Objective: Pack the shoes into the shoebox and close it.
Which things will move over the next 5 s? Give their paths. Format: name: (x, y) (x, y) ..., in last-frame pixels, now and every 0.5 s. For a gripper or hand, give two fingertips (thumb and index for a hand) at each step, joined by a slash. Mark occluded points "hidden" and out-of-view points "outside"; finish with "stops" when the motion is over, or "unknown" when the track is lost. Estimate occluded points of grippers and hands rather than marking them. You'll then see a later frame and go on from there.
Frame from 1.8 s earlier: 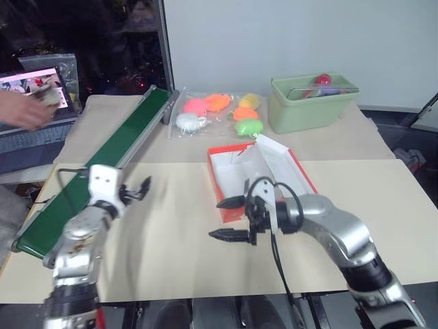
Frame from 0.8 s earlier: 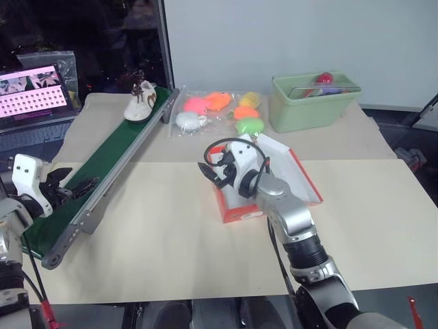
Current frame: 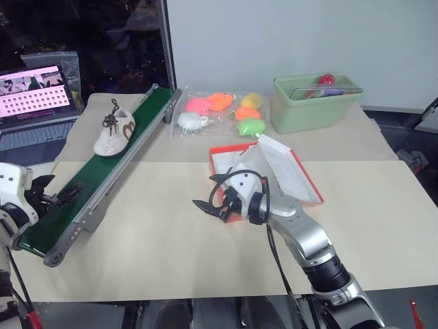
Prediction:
white shoe with brown laces: (115, 133) (94, 157) (82, 176) (86, 167) (158, 154) (206, 143) (212, 139) (212, 141) (209, 132) (263, 127) (263, 161)
red shoebox with hinged lid: (257, 180) (257, 180) (264, 182) (266, 182) (261, 181) (257, 180) (257, 180) (257, 180) (257, 180) (257, 180) (263, 179)
left gripper: (55, 175)/(83, 183) (56, 172)/(84, 180) (61, 184)/(94, 193) (67, 177)/(99, 180) (139, 166)/(171, 171) (185, 156)/(217, 164) (190, 152)/(223, 162) (190, 152)/(223, 163) (185, 146)/(222, 165) (201, 172)/(219, 199) (207, 172)/(224, 201)
right gripper: (192, 200)/(209, 178) (192, 202)/(208, 178) (196, 199)/(214, 177) (198, 195)/(217, 175) (207, 166)/(219, 165) (211, 145)/(219, 156) (209, 142)/(217, 153) (208, 146)/(216, 154) (207, 134)/(215, 143) (260, 129)/(266, 137) (263, 164)/(269, 162)

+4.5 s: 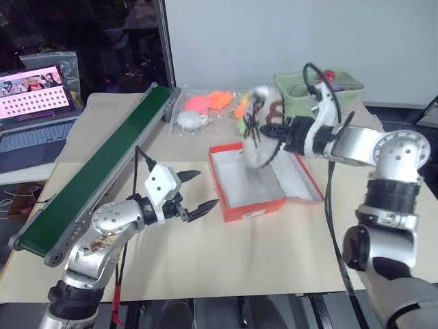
white shoe with brown laces: (263, 127) (263, 161) (259, 178) (255, 181) stops
white shoe with brown laces: hidden hidden hidden hidden (53, 50) (117, 73) (151, 98) (134, 117) (116, 137) (105, 152) (95, 166)
red shoebox with hinged lid: (257, 180) (263, 179) (264, 181) (264, 182) (264, 182) (264, 182) (264, 182) (264, 182) (264, 182) (266, 183) (269, 183)
left gripper: (201, 172)/(219, 199) (207, 172)/(224, 201) (209, 170)/(227, 199) (184, 159)/(206, 182) (115, 153)/(144, 167) (77, 161)/(108, 169) (71, 168)/(102, 176) (67, 170)/(96, 180) (62, 170)/(90, 182) (67, 173)/(96, 182) (74, 175)/(103, 182)
right gripper: (260, 129)/(266, 137) (263, 164)/(269, 162) (254, 177)/(260, 172) (243, 151)/(258, 141) (219, 168)/(237, 150) (201, 193)/(219, 171) (199, 195)/(217, 174) (198, 194)/(217, 175) (198, 192)/(217, 173) (199, 190)/(219, 172) (201, 187)/(221, 170)
human hand: outside outside outside outside (52, 43)/(64, 56) (117, 61)/(127, 74) outside outside outside outside outside

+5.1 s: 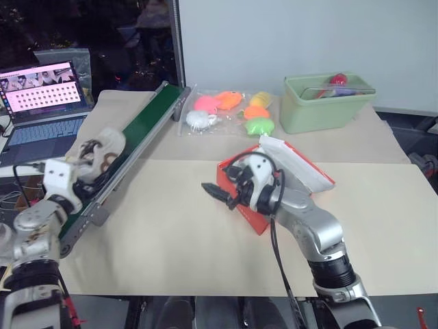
white shoe with brown laces: (100, 158) (163, 145) (215, 132) (211, 130) (190, 159) (203, 145) (206, 140) (210, 135) (212, 131) (214, 127) (262, 125)
left gripper: (78, 168)/(108, 173) (137, 161)/(167, 167) (185, 152)/(218, 158) (183, 149)/(217, 153) (166, 169)/(194, 175) (178, 159)/(207, 164) (180, 155)/(211, 161) (184, 151)/(216, 159) (186, 149)/(220, 157) (191, 149)/(226, 167) (192, 166)/(216, 186)
right gripper: (201, 184)/(222, 169) (213, 165)/(225, 167) (224, 146)/(229, 163) (223, 142)/(229, 160) (214, 131)/(222, 150) (210, 133)/(219, 152) (208, 133)/(217, 151) (205, 128)/(214, 146) (203, 127)/(211, 141) (208, 126)/(215, 138) (251, 131)/(258, 131)

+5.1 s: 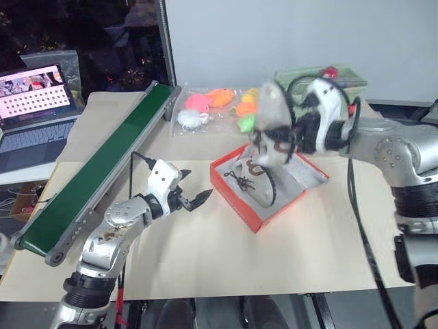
white shoe with brown laces: (274, 125) (259, 182) (257, 180) (254, 178) (246, 183) (246, 188) (241, 194) (241, 196) (243, 196) stops
left gripper: (192, 171)/(213, 190) (201, 177)/(221, 199) (203, 175)/(223, 197) (205, 173)/(226, 196) (207, 169)/(227, 193) (204, 169)/(223, 191) (202, 167)/(221, 189) (200, 164)/(219, 186) (197, 162)/(216, 184) (198, 163)/(217, 186) (202, 168)/(219, 193)
right gripper: (262, 133)/(268, 129) (255, 186)/(260, 178) (251, 180)/(256, 173) (246, 174)/(253, 169) (240, 179)/(246, 171) (233, 192)/(240, 174) (231, 198)/(238, 181) (232, 202)/(239, 186) (236, 200)/(241, 187) (236, 195)/(244, 182) (250, 178)/(266, 168)

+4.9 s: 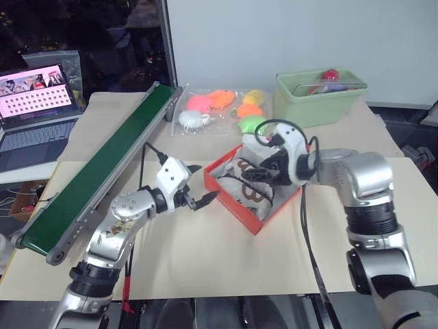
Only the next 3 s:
white shoe with brown laces: (251, 178) (251, 178) (251, 178) (251, 178) (240, 164) hidden hidden
white shoe with brown laces: (245, 195) (245, 195) (245, 195) (245, 195) (242, 182) hidden hidden
red shoebox with hinged lid: (257, 182) (257, 182) (257, 182) (257, 182) (249, 159) (241, 173) (247, 174)
left gripper: (202, 167)/(219, 192) (203, 173)/(221, 198) (203, 178)/(220, 203) (201, 177)/(220, 202) stops
right gripper: (242, 175)/(259, 165) (283, 192)/(294, 180) (312, 204)/(318, 190) (303, 184)/(317, 169) (299, 141)/(298, 149) (254, 175)/(260, 173) (238, 178)/(245, 171)

